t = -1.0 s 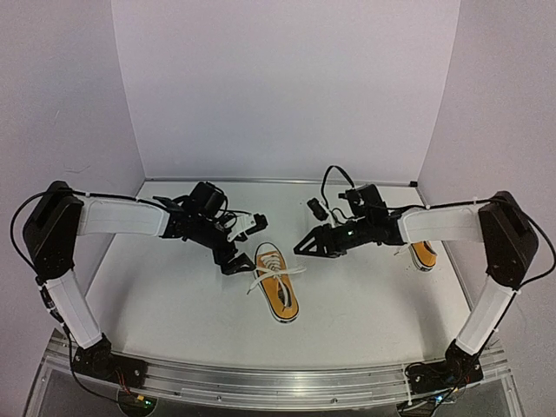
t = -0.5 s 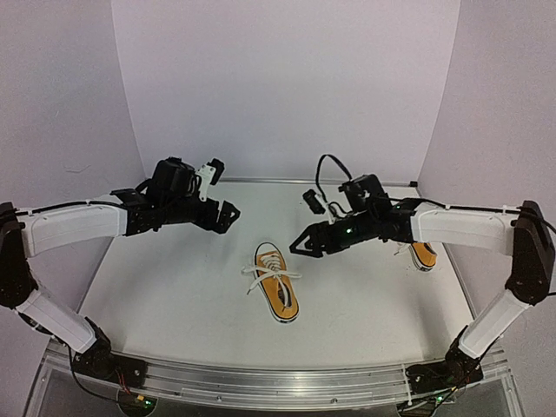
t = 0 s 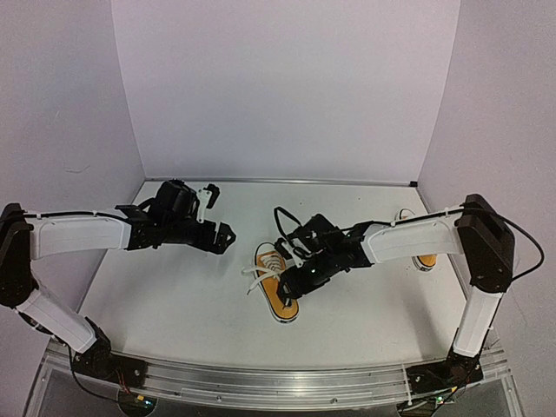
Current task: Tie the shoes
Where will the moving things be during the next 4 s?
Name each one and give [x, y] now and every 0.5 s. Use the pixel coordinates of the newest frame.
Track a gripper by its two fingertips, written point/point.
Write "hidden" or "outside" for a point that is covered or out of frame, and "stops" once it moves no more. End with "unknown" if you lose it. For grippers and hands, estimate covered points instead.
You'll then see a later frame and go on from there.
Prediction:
orange sneaker with white laces: [276, 282] [320, 259] [361, 242] [387, 249] [386, 250] stops
left gripper: [235, 237]/[235, 235] [242, 236]/[241, 234] [247, 234]/[246, 233] [249, 233]/[248, 231] [248, 232]/[248, 230] [240, 226]/[241, 222] [228, 249]/[229, 246] stops
right gripper: [290, 301]/[284, 304] [334, 279]/[328, 281] [373, 261]/[369, 262] [397, 258]/[393, 257] [389, 245]/[383, 243] [340, 203]/[339, 200] [286, 262]/[285, 259] [319, 263]/[318, 259] [346, 263]/[344, 260]

